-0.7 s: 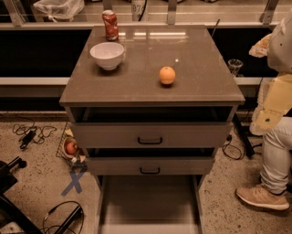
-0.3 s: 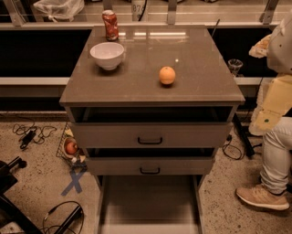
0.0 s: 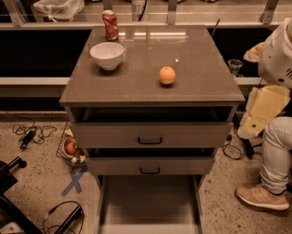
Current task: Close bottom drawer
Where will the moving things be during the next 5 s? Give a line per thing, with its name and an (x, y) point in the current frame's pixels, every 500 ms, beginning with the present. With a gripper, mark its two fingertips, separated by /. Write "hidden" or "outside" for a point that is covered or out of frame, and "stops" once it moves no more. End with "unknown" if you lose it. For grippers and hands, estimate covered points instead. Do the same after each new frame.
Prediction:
robot gripper with yellow fingers: (245, 58)/(243, 135) (231, 107)/(224, 179) (221, 150)/(205, 212) (215, 174)/(192, 228) (214, 175)/(190, 227) (213, 181)/(191, 230) (219, 192)/(203, 232) (218, 215)/(205, 232) (216, 226)/(204, 232) outside outside

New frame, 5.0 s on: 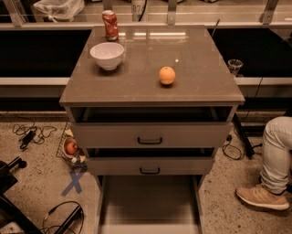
gray drawer with black handle: (150, 213) (150, 213) (150, 210) (150, 205) (150, 200) (150, 194) (150, 188) (150, 185) (150, 181) (150, 180) (150, 178)
robot gripper with yellow fingers: outside outside outside outside (176, 228)/(175, 232) (172, 220)/(171, 225) (168, 212)/(167, 217) (165, 207)/(164, 212) (163, 202)/(162, 206) (163, 199)/(162, 203) (164, 195)/(163, 199)

